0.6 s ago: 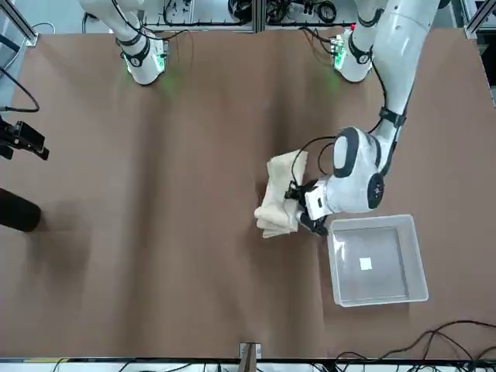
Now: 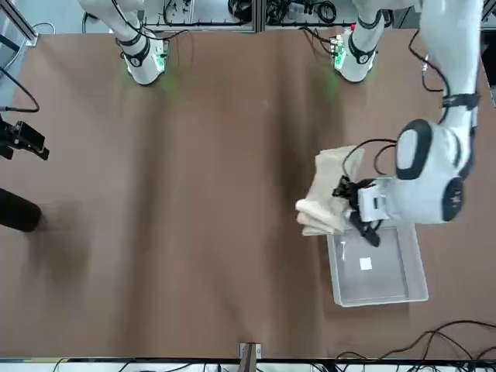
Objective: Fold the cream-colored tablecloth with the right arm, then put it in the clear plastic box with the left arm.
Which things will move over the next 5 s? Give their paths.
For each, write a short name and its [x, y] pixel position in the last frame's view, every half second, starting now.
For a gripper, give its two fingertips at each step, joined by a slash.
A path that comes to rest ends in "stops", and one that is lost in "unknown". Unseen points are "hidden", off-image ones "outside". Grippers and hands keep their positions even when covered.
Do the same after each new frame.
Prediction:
cream-colored tablecloth: [329, 191] [348, 200] [367, 209] [370, 223] [370, 236] [364, 243] [363, 250] [369, 260] stops
right gripper: [334, 192]/[337, 196] [354, 197]/[356, 201] [374, 202]/[376, 205] [378, 214]/[381, 218] [378, 225]/[381, 229] [372, 231]/[374, 235] [372, 234]/[375, 241] [380, 234]/[386, 252] [398, 236]/[419, 247] [411, 185]/[442, 190] [417, 150]/[452, 152]

